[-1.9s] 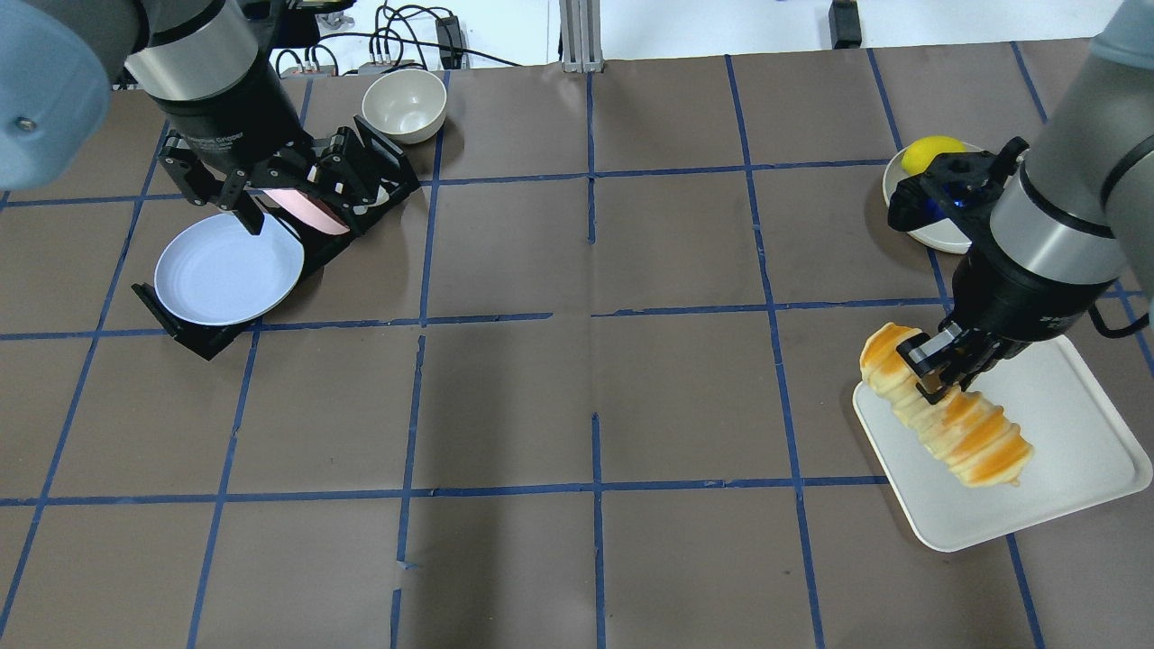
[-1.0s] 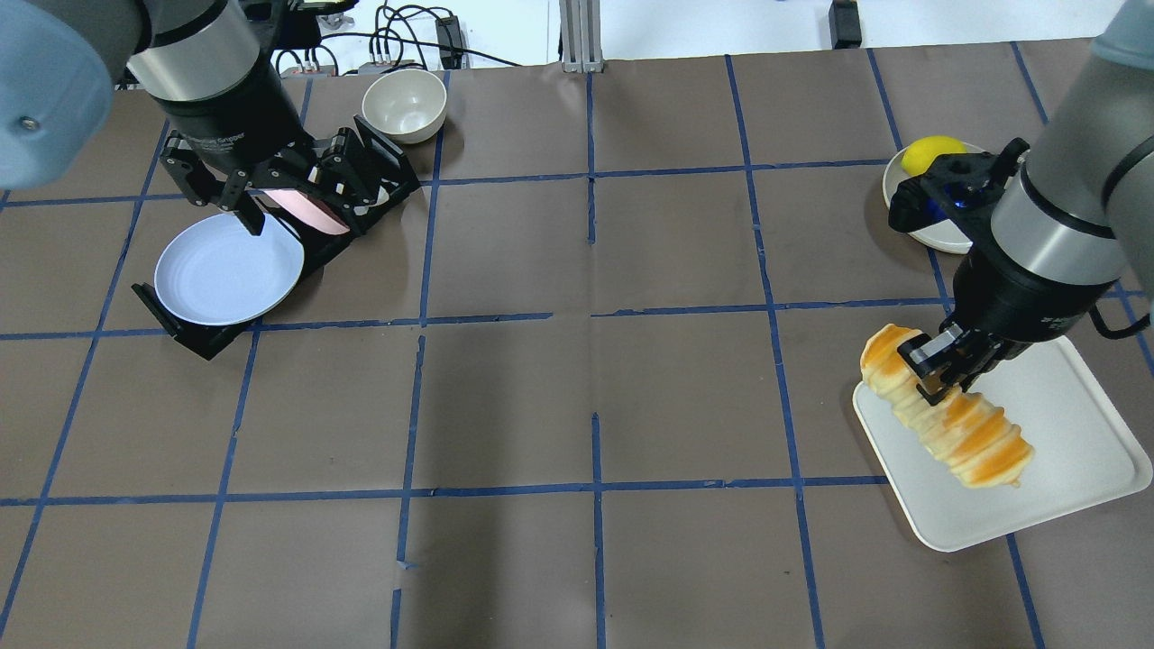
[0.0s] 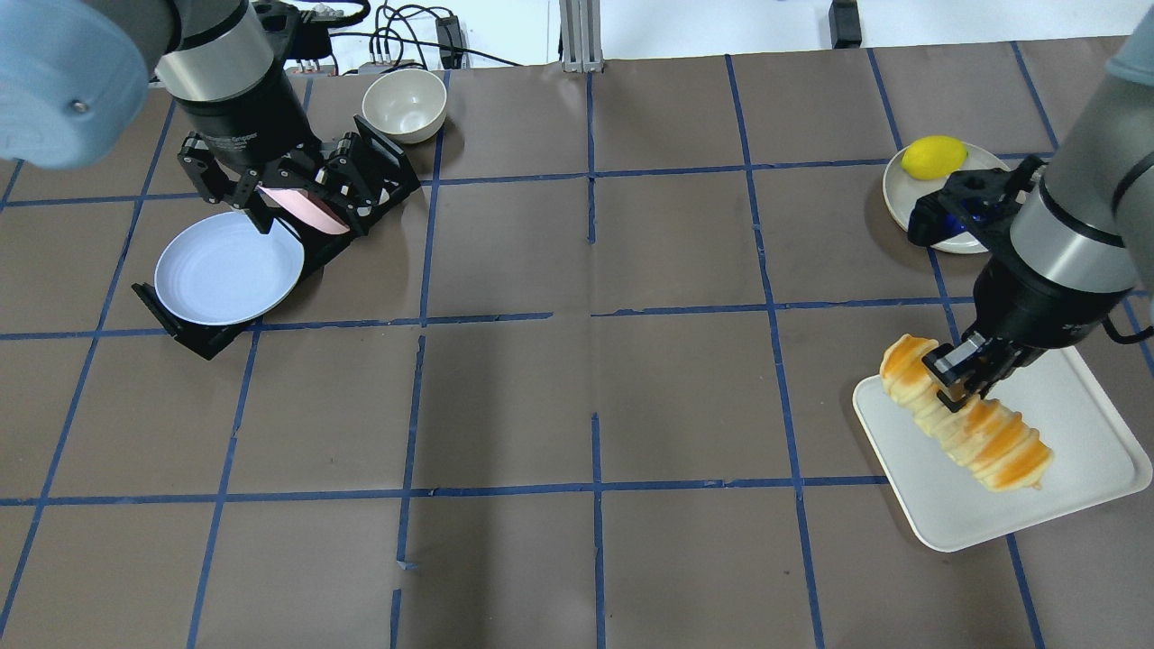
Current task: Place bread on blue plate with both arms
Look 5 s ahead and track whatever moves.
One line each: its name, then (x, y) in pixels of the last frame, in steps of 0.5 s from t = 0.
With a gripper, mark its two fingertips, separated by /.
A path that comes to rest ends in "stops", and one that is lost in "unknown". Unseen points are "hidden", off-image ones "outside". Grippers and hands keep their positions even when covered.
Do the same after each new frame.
bread loaf: (965, 415) (1027, 437) (1022, 438) (1001, 433) stops
blue plate: (229, 267) (229, 267) (229, 267) (229, 267) (229, 267) (229, 267) (229, 268) (225, 269) (215, 262) (211, 263) (306, 281)
robot's left gripper: (271, 226)/(360, 228) (207, 184)/(288, 193) (114, 195)/(184, 201) (73, 217)/(126, 221) (132, 246)/(169, 240) (148, 256)/(181, 246) (166, 269)/(187, 262) (175, 266)/(178, 265) (154, 258)/(156, 257) (112, 257)/(115, 256) (232, 268)/(235, 267)
robot's right gripper: (948, 403)/(965, 395) (1015, 429)/(1029, 422) (1012, 431)/(1027, 423) (1000, 437)/(1054, 408) (1001, 434)/(1055, 404) (1017, 417)/(1067, 390) (1017, 398)/(1066, 373) (949, 406)/(1014, 383) (883, 414)/(956, 390) (883, 395)/(951, 370) (942, 416)/(995, 387)

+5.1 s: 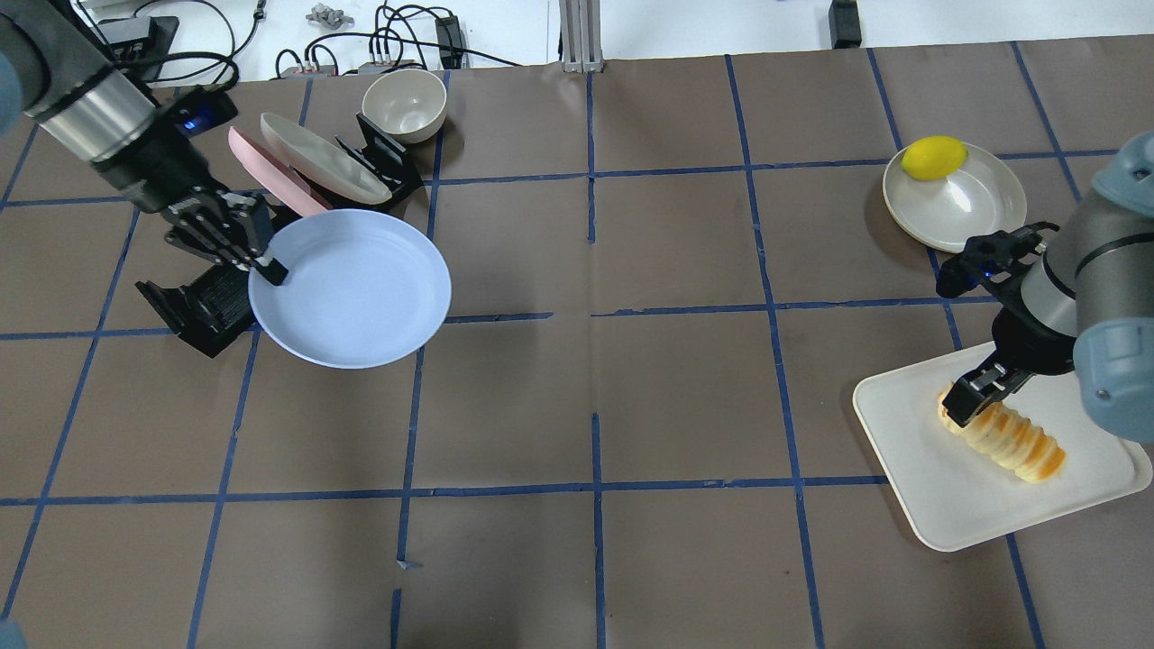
bread loaf: (1001, 433) (1001, 433) (1002, 436) (994, 429) (907, 397) (773, 352) (644, 311) (590, 307) (574, 324) stops
blue plate: (350, 288) (507, 300) (574, 303) (594, 306) stops
robot's left gripper: (277, 279)/(281, 278) (448, 301)/(452, 300) (517, 309)/(521, 308) (505, 294)/(537, 280) (383, 252)/(450, 235) (256, 223)/(343, 219) (239, 218)/(329, 219) (226, 211)/(320, 213) (214, 214)/(310, 215) (221, 222)/(315, 221) (227, 226)/(321, 226)
robot's right gripper: (955, 419)/(1004, 388) (981, 422)/(1018, 391) (981, 446)/(1012, 419) (993, 438)/(1007, 429) (901, 413)/(908, 409) (772, 349)/(780, 346) (616, 303)/(623, 300) (587, 296)/(604, 289) (567, 287)/(626, 262) (600, 255)/(661, 231) (743, 204)/(812, 176)

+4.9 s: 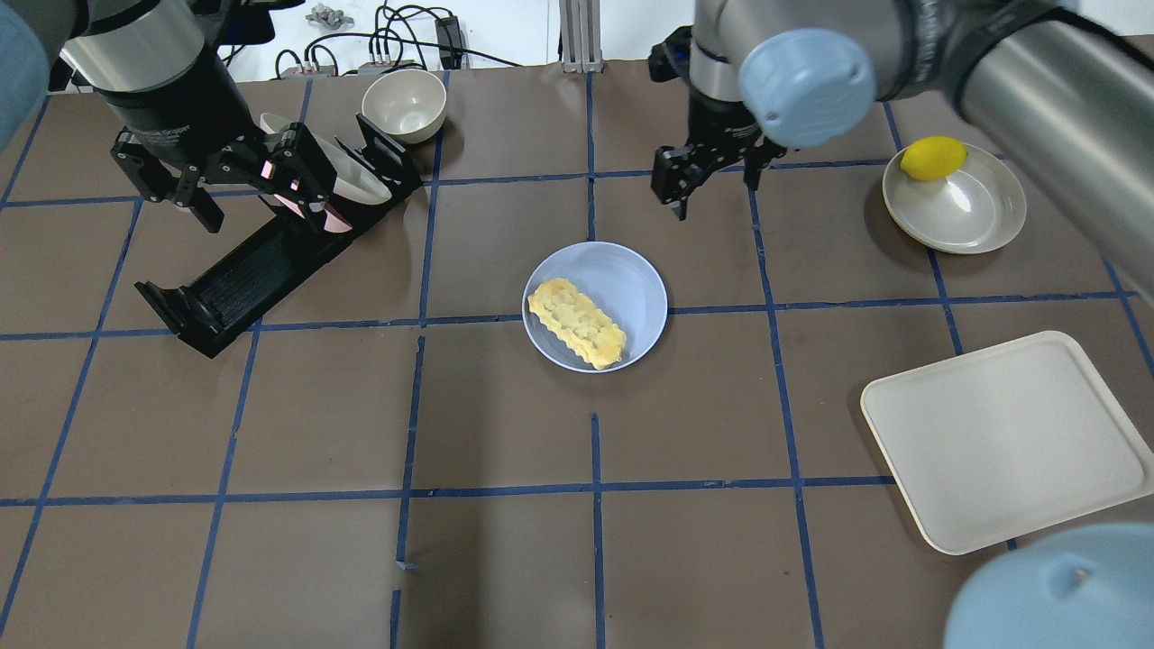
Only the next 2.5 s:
robot's right gripper: (689, 213)/(755, 187) (847, 229)/(924, 200) (878, 280)/(964, 248) stops

